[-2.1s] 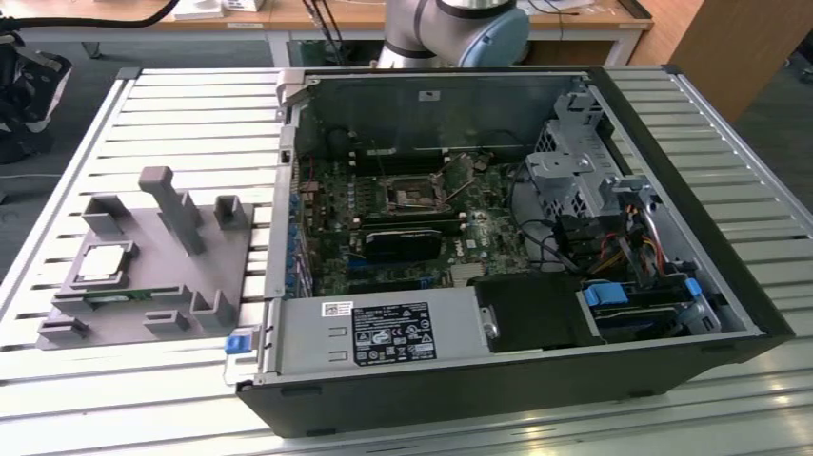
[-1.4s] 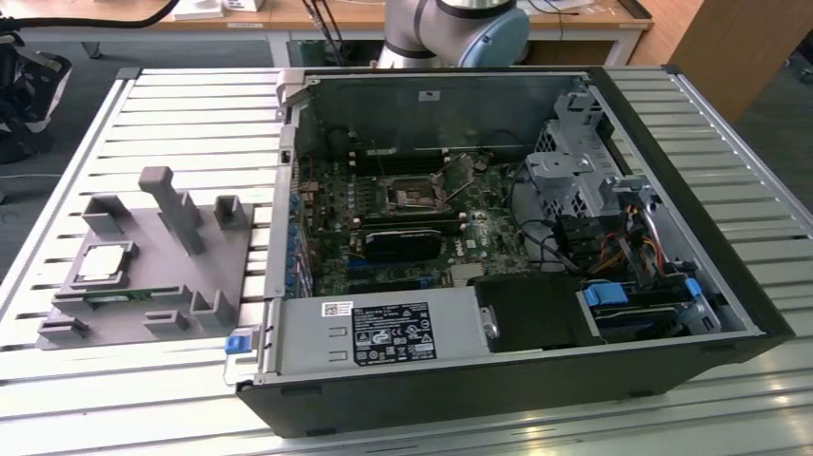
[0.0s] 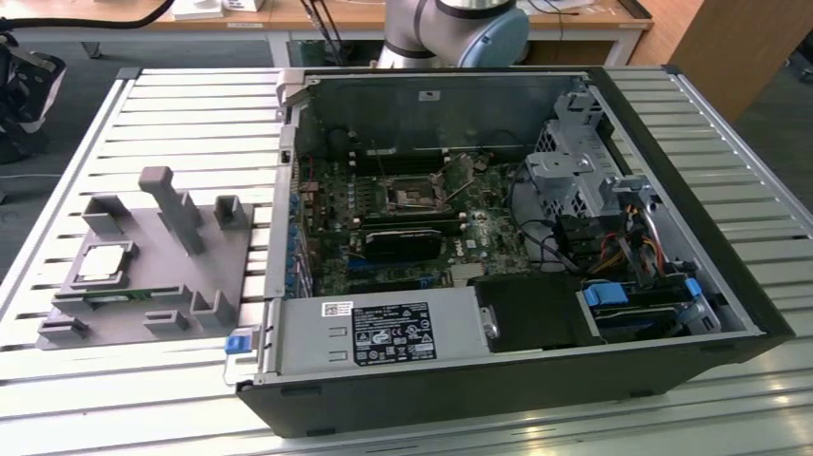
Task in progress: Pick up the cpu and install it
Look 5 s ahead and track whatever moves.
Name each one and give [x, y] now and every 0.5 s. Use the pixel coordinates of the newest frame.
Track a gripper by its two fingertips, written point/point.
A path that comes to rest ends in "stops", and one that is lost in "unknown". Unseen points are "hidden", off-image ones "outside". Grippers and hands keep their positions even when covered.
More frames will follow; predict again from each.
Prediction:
gripper: [42, 167]/[41, 167] [36, 167]/[36, 167] [33, 167]/[32, 167] [33, 168]/[33, 168] [35, 171]/[35, 171] [39, 174]/[39, 174] [43, 179]/[37, 179] [54, 184]/[29, 183] [65, 188]/[20, 188] [66, 192]/[12, 192] [69, 196]/[16, 197]

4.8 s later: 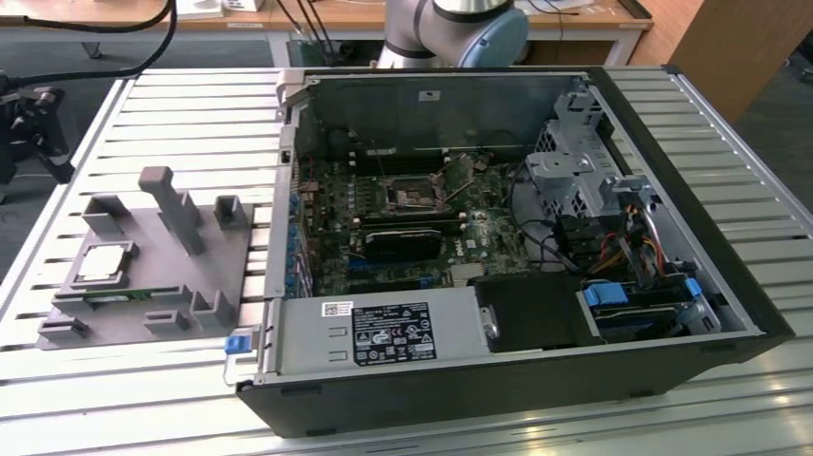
gripper: [68, 195]/[15, 195] [70, 197]/[17, 198] [72, 199]/[19, 200] [73, 200]/[20, 201] [74, 202]/[22, 202] [75, 203]/[23, 204] [76, 204]/[24, 205] stops

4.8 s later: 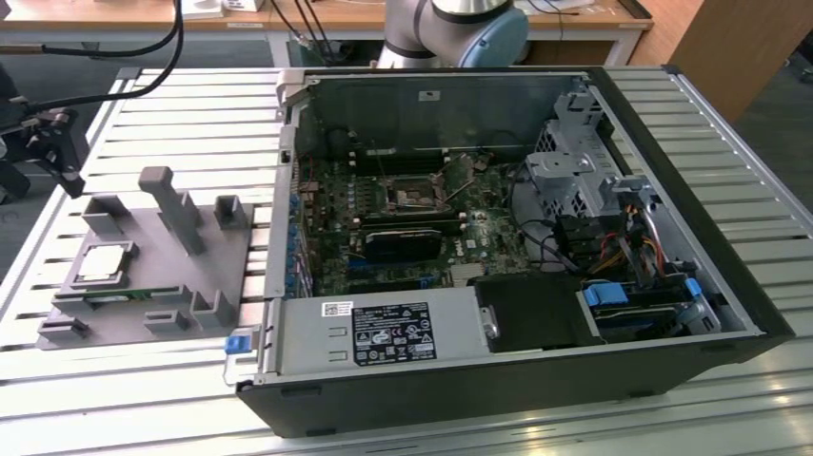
gripper: [79, 208]/[28, 209] [80, 209]/[29, 210] [81, 210]/[30, 211] [82, 211]/[31, 212] [83, 212]/[32, 213] [85, 215]/[35, 216] [87, 219]/[37, 220] [89, 225]/[39, 227] [91, 228]/[42, 230] [93, 230]/[43, 233] [95, 234]/[45, 236]

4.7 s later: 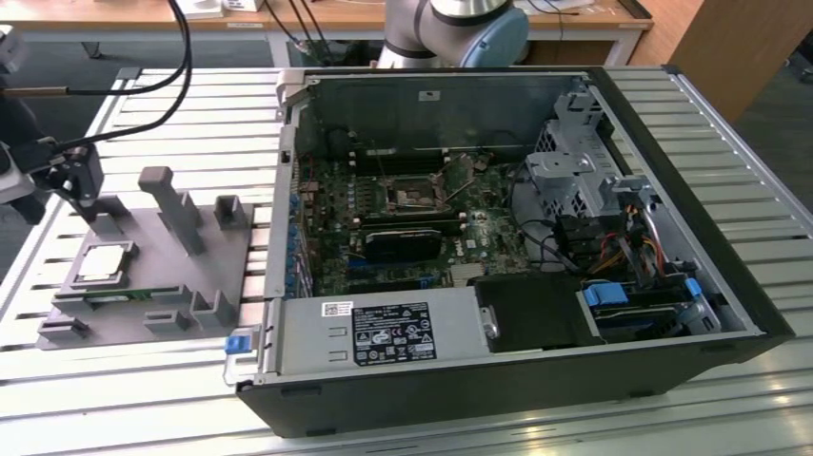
gripper: [93, 232]/[44, 234] [96, 235]/[47, 238] [99, 240]/[51, 242] [103, 244]/[56, 246] [106, 248]/[59, 251] [110, 252]/[59, 255] [113, 256]/[61, 259] [116, 258]/[64, 261] [118, 262]/[67, 266] [120, 265]/[70, 269] [122, 268]/[73, 272]

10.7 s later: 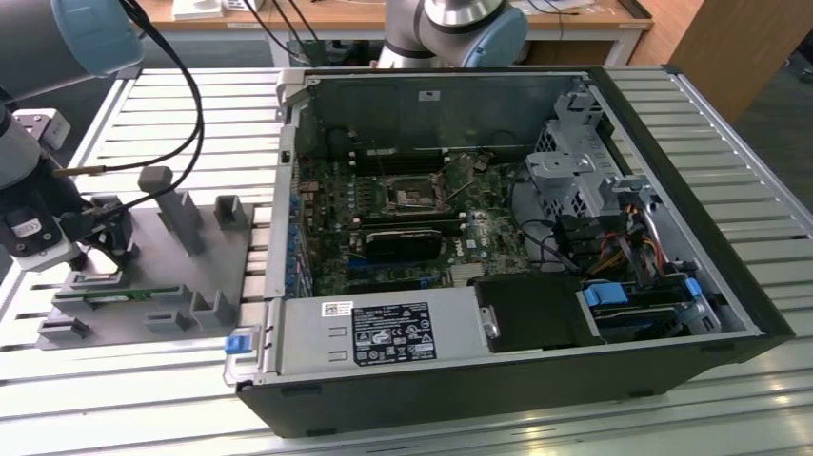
silver square CPU: [100, 260] [99, 258] [98, 256] [95, 253] [94, 252] [93, 250] [91, 248] [89, 246] [87, 245] stops
gripper: [123, 275]/[87, 278] [122, 273]/[85, 276] [119, 271]/[82, 274] [118, 269]/[81, 272] [117, 268]/[80, 271] [115, 266]/[77, 269] [113, 264]/[75, 267] [111, 262]/[73, 265] stops

